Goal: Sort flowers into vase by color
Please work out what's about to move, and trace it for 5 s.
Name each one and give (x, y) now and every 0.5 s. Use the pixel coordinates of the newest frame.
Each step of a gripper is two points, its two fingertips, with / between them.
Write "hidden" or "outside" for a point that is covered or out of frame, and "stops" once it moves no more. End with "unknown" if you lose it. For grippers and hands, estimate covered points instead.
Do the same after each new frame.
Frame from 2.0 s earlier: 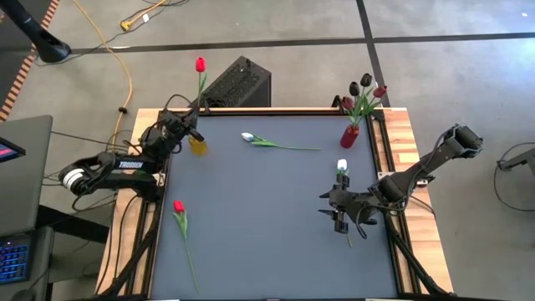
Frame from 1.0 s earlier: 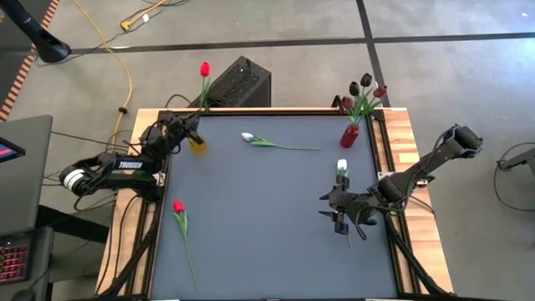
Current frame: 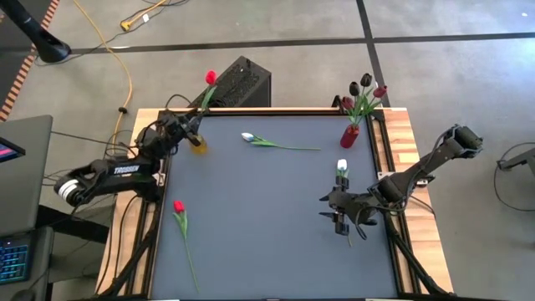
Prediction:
red tulip: (204, 100) (205, 100) (205, 100) (205, 100) (205, 101) (200, 100) (190, 105) (191, 107) (190, 110) (199, 107) (199, 107)
robot's left gripper: (198, 109)/(203, 114) (202, 108)/(208, 113) (198, 114)/(205, 120) (198, 108)/(208, 116) (202, 112)/(204, 113) (198, 113)/(198, 113) (193, 118)/(193, 118) (193, 120)/(193, 120) (193, 124)/(199, 126) (188, 130)/(197, 134) (192, 153)/(198, 156)

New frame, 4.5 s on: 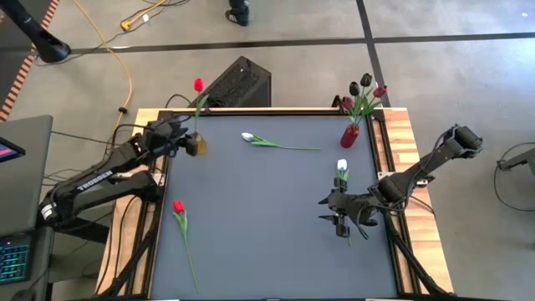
red tulip: (185, 237) (185, 237) (185, 237) (185, 237) (185, 237) (185, 237) (185, 237) (185, 237) (185, 237) (203, 226) (224, 210)
robot's left gripper: (188, 130)/(197, 134) (192, 153)/(198, 156) (218, 176)/(221, 180) (214, 207)/(219, 211) (196, 242)/(204, 244) (190, 250)/(199, 251) (182, 243)/(191, 245) (182, 242)/(191, 243) (185, 242)/(192, 243) (192, 240)/(193, 240) (223, 219)/(223, 219)
robot's right gripper: (319, 217)/(319, 204) (319, 217)/(319, 204) (319, 217)/(319, 204) (319, 217)/(319, 203) (320, 217)/(319, 204) (323, 220)/(322, 206) (326, 228)/(324, 214) stops

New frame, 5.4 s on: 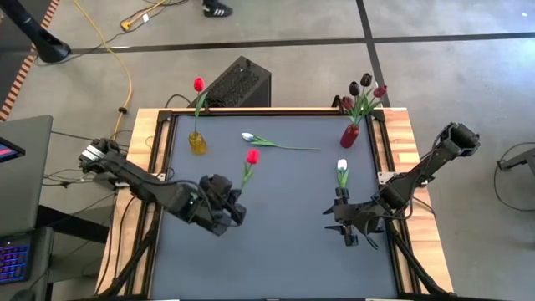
red tulip: (242, 185) (249, 151) (218, 131) (192, 114) (183, 110) (182, 107) (187, 100) (187, 100) (191, 105) (193, 107) (199, 110)
robot's left gripper: (241, 191)/(241, 191) (244, 156)/(244, 156) (222, 128)/(222, 128) (196, 119)/(196, 119) (186, 115)/(186, 115) (184, 111)/(184, 111) (188, 105)/(188, 105) (189, 105)/(189, 105) (193, 114)/(193, 114) (193, 116)/(193, 116) (189, 117)/(192, 119)
robot's right gripper: (326, 228)/(324, 214) (325, 226)/(323, 213) (312, 202)/(314, 191) (310, 197)/(312, 185) stops

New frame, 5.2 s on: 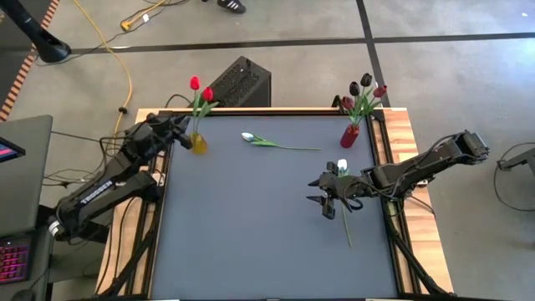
white tulip: (344, 195) (344, 195) (344, 195) (344, 195) (344, 195) (344, 195) (332, 193) (303, 185) (278, 174) (268, 172) (262, 176)
robot's left gripper: (186, 116)/(190, 118) (202, 134)/(205, 138) (216, 160)/(215, 167) (233, 179)/(232, 187) (239, 185)/(238, 193) (238, 190)/(236, 197) (238, 190)/(236, 197) (238, 190)/(236, 197) (238, 194)/(235, 201) (240, 203)/(237, 210) (257, 206)/(255, 214)
robot's right gripper: (307, 197)/(309, 185) (306, 197)/(308, 185) (305, 200)/(308, 190) (321, 206)/(328, 200) (335, 203)/(345, 199) (337, 204)/(347, 199) (342, 203)/(343, 203) (303, 201)/(303, 201) (281, 195)/(281, 195) (268, 194)/(267, 194) (263, 197)/(263, 197)

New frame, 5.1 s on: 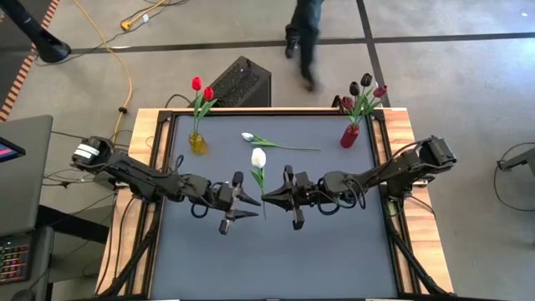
white tulip: (261, 177) (259, 178) (259, 176) (259, 174) (258, 173) (239, 152) (194, 110) (174, 98) stops
robot's left gripper: (260, 207)/(258, 215) (264, 199)/(263, 207) (264, 197)/(263, 205) (264, 195)/(264, 198) (264, 195)/(264, 195) (251, 175)/(251, 175) (204, 124)/(204, 124) (190, 117)/(190, 117) (187, 116)/(187, 116) (185, 114)/(185, 114) (187, 118)/(187, 118)
robot's right gripper: (263, 198)/(263, 197) (262, 199)/(262, 198) (262, 195)/(262, 194) (262, 194)/(261, 193) (262, 195)/(261, 192) (265, 201)/(264, 188) (269, 208)/(268, 195) (271, 213)/(270, 201) stops

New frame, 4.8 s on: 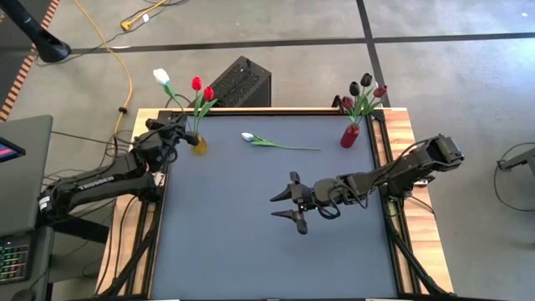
white tulip: (174, 96) (176, 100) (176, 104) (176, 108) stops
white tulip: (273, 144) (273, 144) (273, 144) (273, 144) (273, 144) (273, 144) (273, 144) (273, 144) (273, 144) (271, 147) (257, 151)
robot's left gripper: (186, 114)/(186, 114) (188, 120)/(188, 120) (188, 126)/(192, 127) (190, 137)/(196, 140) (200, 152)/(205, 156) (204, 159)/(208, 163) (205, 158)/(209, 162) (205, 157)/(209, 162) (206, 159)/(209, 163) (210, 165)/(213, 170) (225, 179)/(226, 186)
robot's right gripper: (272, 214)/(271, 201) (272, 214)/(271, 201) (272, 214)/(271, 201) (271, 205)/(271, 193) (274, 171)/(277, 161) (277, 157)/(281, 148) (280, 154)/(284, 146) (280, 150)/(284, 142) (286, 152)/(288, 147) (283, 156)/(283, 156) (272, 155)/(272, 155)

